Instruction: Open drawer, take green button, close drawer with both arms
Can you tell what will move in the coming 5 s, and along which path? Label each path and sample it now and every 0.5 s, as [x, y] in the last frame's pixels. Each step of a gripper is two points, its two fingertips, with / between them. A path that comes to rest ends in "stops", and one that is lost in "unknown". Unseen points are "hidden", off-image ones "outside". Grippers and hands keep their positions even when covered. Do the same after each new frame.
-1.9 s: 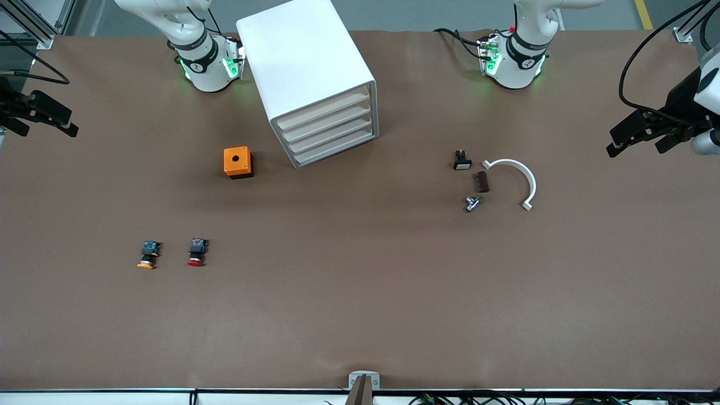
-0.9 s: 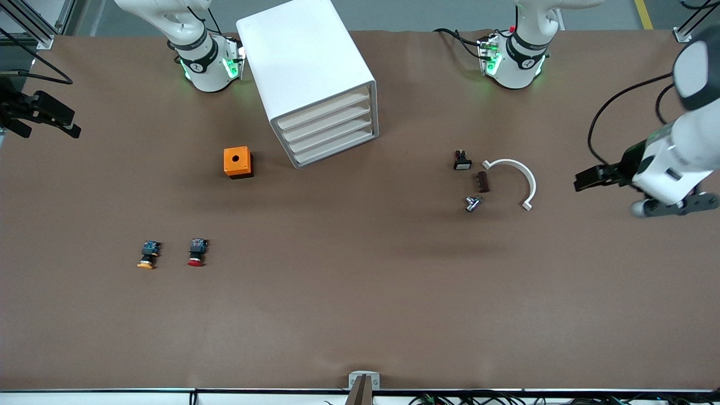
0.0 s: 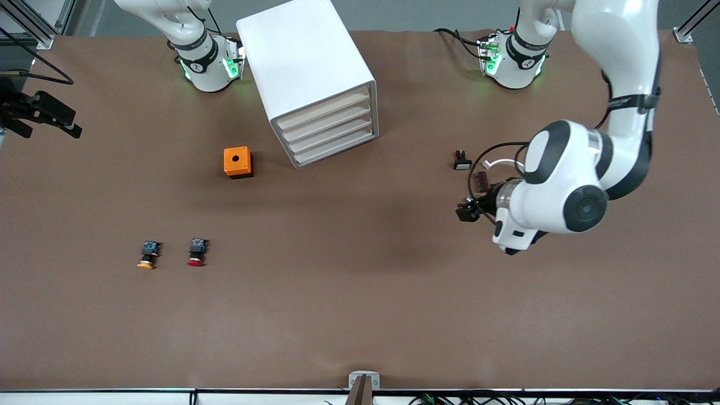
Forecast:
white drawer: [321, 116] [321, 116] [321, 116] [321, 116] [321, 116] [321, 116] [321, 116] [322, 118] [324, 124] [329, 135] [334, 148]
green push button: hidden hidden hidden hidden hidden hidden hidden hidden [347, 133] [351, 143] [357, 157]
robot's left gripper: [459, 207]/[488, 189] [404, 199]/[422, 172] [375, 187]/[382, 158] [364, 161]/[366, 137] [361, 138]/[362, 125] [360, 124]/[359, 114] [355, 115]/[355, 110] [355, 114]/[355, 112] [359, 124]/[359, 122] [371, 149]/[370, 146] [375, 165]/[374, 162]
robot's right gripper: [32, 134]/[78, 134] [32, 134]/[78, 134] [32, 134]/[78, 134] [32, 134]/[78, 134] [32, 134]/[78, 134] [34, 134]/[80, 134] [34, 134]/[80, 134] [34, 134]/[80, 134] [35, 134]/[81, 134] [49, 146]/[93, 146] [69, 172]/[108, 175]

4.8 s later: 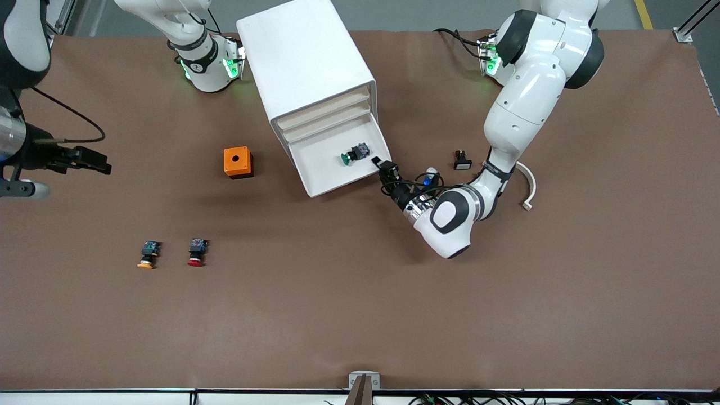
green push button: [356, 154] [359, 162] [361, 165] [362, 168] [362, 168] [362, 168] [363, 167] [363, 169] [336, 187] [276, 223] [237, 242]
robot's left gripper: [373, 161]/[373, 158] [377, 169]/[377, 166] [382, 179]/[382, 173] [384, 206]/[391, 181] [392, 226]/[407, 197] [402, 246]/[421, 221] [406, 255]/[430, 235] [414, 263]/[441, 245] [410, 260]/[438, 242] [394, 248]/[423, 233] [376, 234]/[404, 219]
robot's right gripper: [67, 169]/[108, 170] [99, 162]/[134, 175] [185, 148]/[215, 170] [266, 140]/[291, 164] [329, 149]/[349, 172] [348, 153]/[366, 176] [354, 158]/[370, 178] [363, 162]/[371, 171] [329, 183]/[341, 191] [270, 223]/[284, 226] [232, 245]/[245, 246]

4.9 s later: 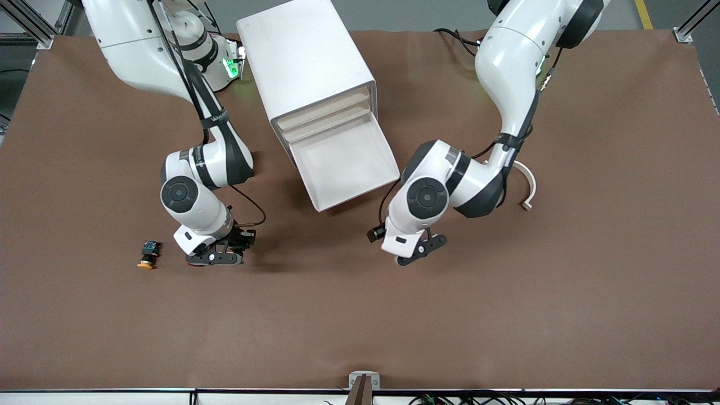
white drawer: [339, 158] [339, 158] [339, 158] [338, 155] [331, 139] [323, 122] [321, 116] stops
robot's left gripper: [378, 235]/[406, 221] [363, 226]/[391, 214] [351, 217]/[380, 206] [345, 204]/[373, 194] [330, 186]/[358, 176] [320, 168]/[347, 158] [314, 157]/[341, 146] [308, 150]/[334, 138] [309, 152]/[334, 139] [324, 186]/[350, 168] [377, 208]/[405, 188]
robot's right gripper: [233, 245]/[246, 245] [232, 247]/[245, 248] [231, 244]/[247, 245] [193, 236]/[225, 237] [118, 214]/[155, 214] [67, 179]/[109, 180] [57, 169]/[100, 170] [54, 172]/[97, 173] [47, 175]/[91, 176] [39, 170]/[85, 171] [31, 148]/[77, 150]

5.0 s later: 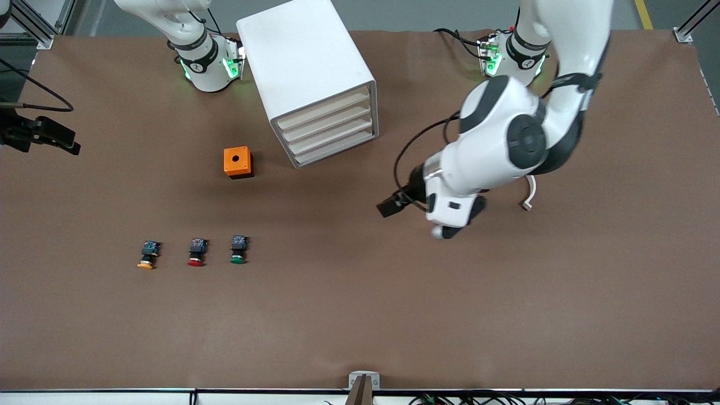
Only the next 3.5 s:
robot's left gripper: [380, 208]/[408, 188] [495, 205]/[530, 193] [583, 193]/[621, 187] [592, 176]/[632, 171] [584, 180]/[623, 176] [606, 172]/[648, 169] [625, 160]/[672, 156] [622, 163]/[669, 159]
robot's right gripper: [30, 148]/[76, 150] [25, 141]/[71, 143] [29, 135]/[74, 136] stops

